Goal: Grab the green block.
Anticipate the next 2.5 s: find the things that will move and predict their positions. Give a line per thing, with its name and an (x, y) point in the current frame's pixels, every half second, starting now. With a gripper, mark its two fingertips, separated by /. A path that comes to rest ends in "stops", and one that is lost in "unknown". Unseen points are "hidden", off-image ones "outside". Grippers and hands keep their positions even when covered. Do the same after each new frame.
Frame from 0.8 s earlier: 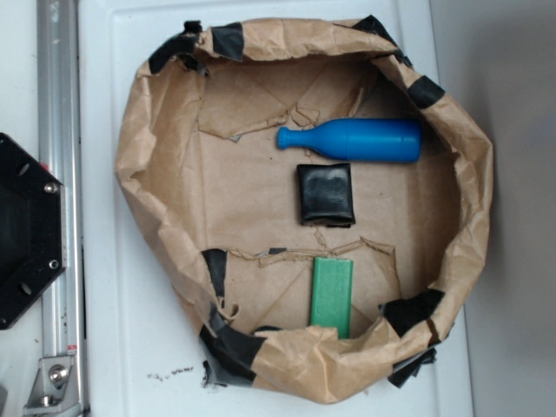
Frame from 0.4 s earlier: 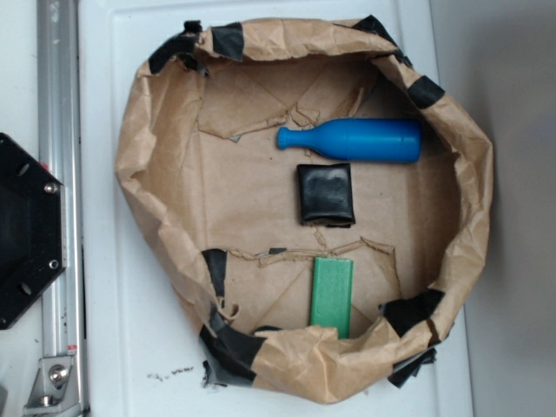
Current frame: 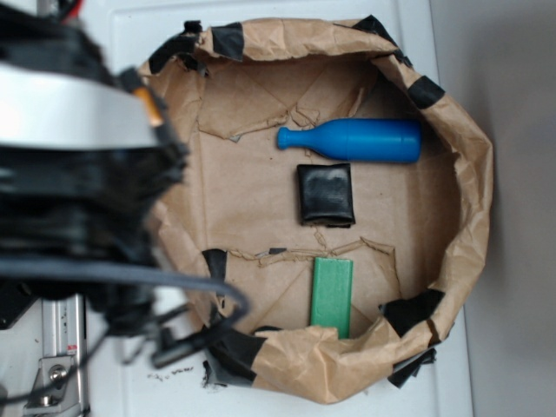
robot gripper: (155, 122)/(130, 252) (271, 159)/(249, 271) (347, 204)/(313, 282) (362, 262)/(295, 282) (354, 281)/(303, 284) (336, 268)/(295, 268)

